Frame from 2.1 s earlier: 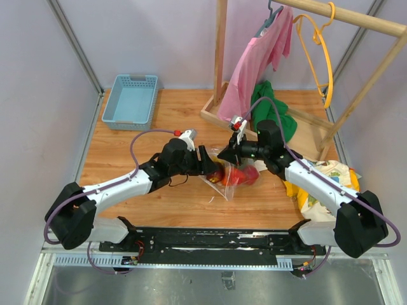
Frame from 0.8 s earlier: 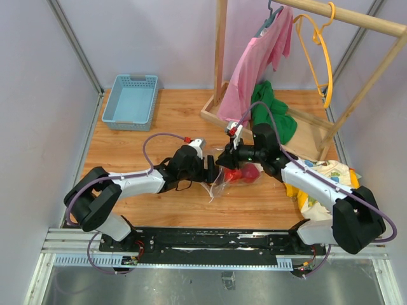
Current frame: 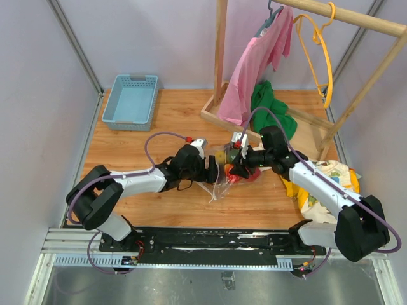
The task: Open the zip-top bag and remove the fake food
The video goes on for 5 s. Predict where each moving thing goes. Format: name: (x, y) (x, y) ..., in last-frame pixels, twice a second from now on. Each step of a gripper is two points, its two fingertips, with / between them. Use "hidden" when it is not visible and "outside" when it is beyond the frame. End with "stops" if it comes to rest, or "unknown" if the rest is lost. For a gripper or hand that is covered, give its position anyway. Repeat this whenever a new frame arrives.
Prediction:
dark red apple: (212, 174) (214, 174) (212, 175) (209, 178) (203, 182) (196, 177) (185, 158) (172, 138) (145, 114) hidden hidden
yellow lemon: (220, 158) (221, 159) (219, 163) (218, 169) (215, 171) (213, 172) stops
yellow-green fruit: hidden hidden (226, 154) (224, 158) (223, 160) stops
robot's left gripper: (204, 173)/(220, 176) (206, 175)/(220, 178) (205, 174)/(219, 177) (201, 180)/(215, 183) (196, 186)/(209, 189) (188, 190)/(201, 193) (183, 174)/(195, 173) (169, 147)/(179, 142) (139, 120)/(151, 111) (125, 99)/(139, 93) (124, 102)/(138, 97)
robot's right gripper: (230, 172)/(232, 163) (231, 171)/(233, 163) (232, 172)/(234, 164) (233, 172)/(236, 164) (230, 178)/(232, 167) (228, 181)/(229, 167) (229, 181)/(229, 167) (228, 178)/(230, 164) (229, 176)/(231, 161) (231, 175)/(233, 161) (231, 171)/(233, 158)

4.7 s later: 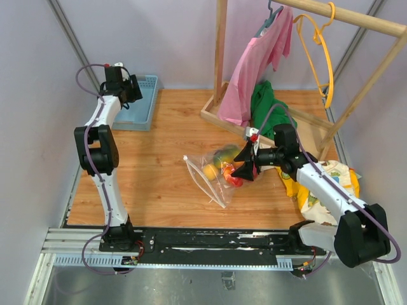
cream and yellow patterned cloth: (318, 189) (318, 189) (318, 189) (318, 189) (318, 189) (318, 189) (318, 189) (318, 189) (318, 189) (318, 189) (326, 195)
robot's left gripper: (124, 99)/(139, 95) (124, 97)/(138, 92) (120, 89)/(134, 84) (119, 90)/(132, 86) (119, 92)/(133, 89) (119, 94)/(133, 92) (116, 93)/(133, 91) (113, 90)/(131, 86) (113, 83)/(132, 76) (137, 108)/(150, 102) (161, 163)/(168, 157)
robot's right gripper: (231, 174)/(234, 160) (230, 169)/(232, 157) (228, 165)/(231, 153) (228, 165)/(230, 153) (228, 165)/(230, 153) (228, 165)/(230, 153) (228, 165)/(230, 153) (228, 165)/(230, 153) (230, 166)/(232, 152) (229, 165)/(230, 149) (202, 182)/(206, 167)

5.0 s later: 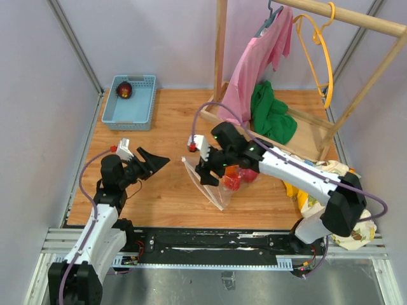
orange fruit: (230, 175) (230, 175) (230, 175) (229, 175) (228, 174) (227, 173) (227, 173) (225, 175) (223, 177) stops
pinkish red round fruit: (249, 173) hidden hidden hidden (247, 173) (247, 172) (246, 172) (244, 173) (242, 175) stops
bright red fruit: (233, 183) (232, 183) (232, 183) (231, 182) (229, 181) (229, 181) (228, 181) (227, 182) (224, 183) stops
green-orange mango: hidden (230, 154) (230, 154) (230, 154) hidden hidden hidden (230, 160) stops
robot's left gripper: (162, 164)/(168, 158) (161, 173)/(167, 167) (163, 177)/(168, 170) (167, 174)/(170, 169) (175, 176)/(177, 172) (179, 178)/(182, 174) (185, 179)/(188, 176) (193, 180)/(198, 178) (193, 173)/(202, 174) (194, 173)/(206, 175) (194, 177)/(208, 179)
robot's right gripper: (201, 183)/(205, 167) (197, 183)/(203, 169) (204, 177)/(205, 174) (201, 176)/(201, 175) (203, 172)/(203, 171) (203, 172)/(203, 171) (203, 171)/(203, 170) (199, 171)/(200, 170) stops

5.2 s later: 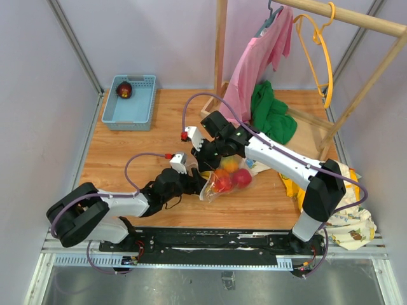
yellow lemon: (203, 179) (203, 179) (203, 178) (203, 179) (201, 182) (195, 179) (180, 160) (162, 137) (146, 119) (138, 105) (135, 99)
bright red fruit: (222, 185) (222, 186) (222, 186) (220, 188) (217, 189) (214, 190) (214, 190) (214, 191) (212, 191) stops
robot's left gripper: (196, 179)/(209, 181) (199, 182)/(212, 183) (202, 180)/(213, 181) (198, 182)/(209, 183) (196, 183)/(206, 182) (190, 183)/(199, 180) (176, 163)/(187, 160) (157, 140)/(170, 137) (137, 118)/(149, 114) (131, 104)/(143, 100) (130, 100)/(142, 96)

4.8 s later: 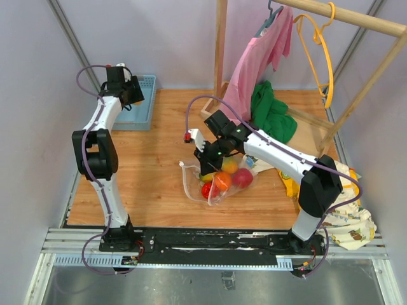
dark red apple: hidden hidden hidden (121, 91) (120, 91) (117, 92) (115, 93) (114, 94) (113, 95) (113, 95) hidden
robot's left gripper: (129, 101)/(141, 97) (132, 98)/(143, 94) (132, 93)/(144, 90) (131, 89)/(143, 88) (130, 92)/(142, 91) (126, 93)/(138, 92) (125, 93)/(136, 93) (122, 93)/(137, 93) (121, 93)/(137, 92) (118, 89)/(135, 87) (118, 87)/(135, 82)

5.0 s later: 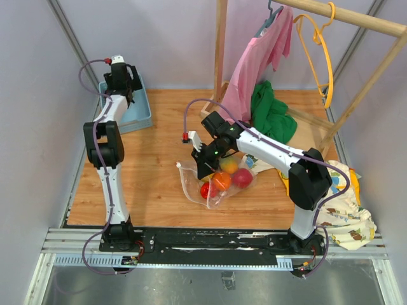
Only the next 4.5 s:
robot's left gripper: (118, 88)/(135, 82) (140, 108)/(151, 101) (157, 148)/(162, 146) (179, 170)/(182, 169) (197, 183)/(200, 182) (198, 184)/(201, 183) (199, 186)/(202, 185) (201, 188)/(205, 187) (201, 191)/(210, 190) (202, 190)/(212, 190)

